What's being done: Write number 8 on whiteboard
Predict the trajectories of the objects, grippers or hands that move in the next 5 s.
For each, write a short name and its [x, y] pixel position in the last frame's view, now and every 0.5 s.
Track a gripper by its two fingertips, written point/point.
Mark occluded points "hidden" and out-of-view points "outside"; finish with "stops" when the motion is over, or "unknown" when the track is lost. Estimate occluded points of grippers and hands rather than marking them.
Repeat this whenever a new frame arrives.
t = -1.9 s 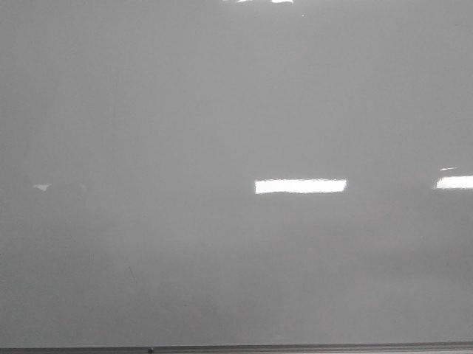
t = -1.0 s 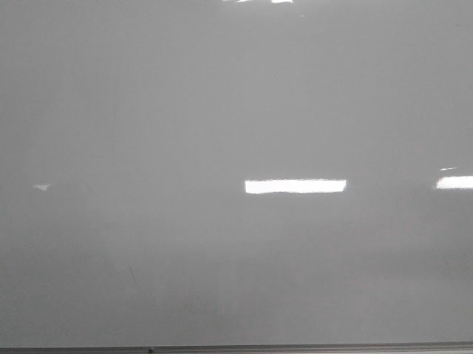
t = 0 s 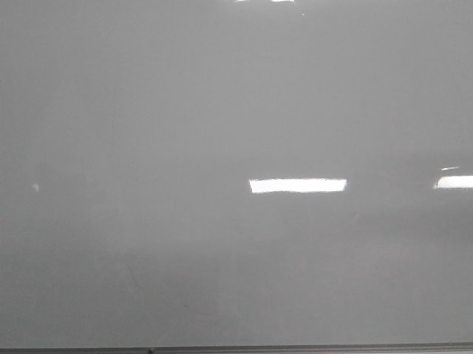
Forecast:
whiteboard marker with black wrap and red attachment: hidden hidden hidden hidden hidden hidden hidden [63, 132] [80, 144] [82, 142] [104, 131]
robot's left gripper: outside outside outside outside outside outside outside [15, 203]/[7, 215] [24, 214]/[14, 228] [25, 213]/[16, 227] [64, 173]/[44, 226]
robot's right gripper: outside outside outside outside outside outside outside outside [147, 99]/[182, 84] [77, 158]/[119, 136] [90, 148]/[107, 139]

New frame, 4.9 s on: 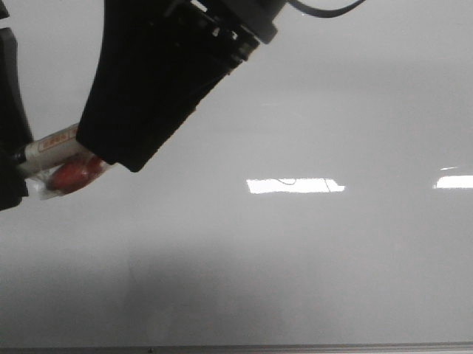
whiteboard marker with black wrap and red attachment: [92, 134] [152, 118] [199, 111] [189, 140] [201, 178] [190, 210] [198, 162] [177, 106] [127, 89] [87, 87] [61, 89]
robot's left gripper: [52, 187]/[37, 219] [8, 138]/[8, 170] outside outside outside outside outside outside outside [39, 131]/[30, 178] [40, 145]/[37, 163]
robot's right gripper: [90, 151]/[107, 141] [227, 151]/[236, 143] [216, 112]/[231, 109] [187, 125]/[202, 123] [218, 182]/[232, 179] [206, 248]/[220, 242] [214, 177]/[228, 176] [175, 128]/[189, 127] [200, 100]/[204, 86] [90, 109]/[93, 86] [80, 101]/[84, 78]

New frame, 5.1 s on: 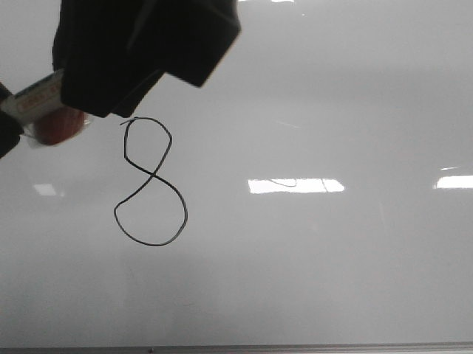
whiteboard marker with black wrap and red attachment: [61, 90] [59, 86] [1, 21] hidden hidden hidden hidden hidden hidden hidden hidden
robot's left gripper: [39, 147]/[36, 162] [40, 145]/[38, 158] outside outside outside outside outside outside outside outside outside
robot's right gripper: [80, 101]/[84, 78] [73, 107]/[89, 50] [374, 5]/outside outside outside outside outside outside outside outside outside

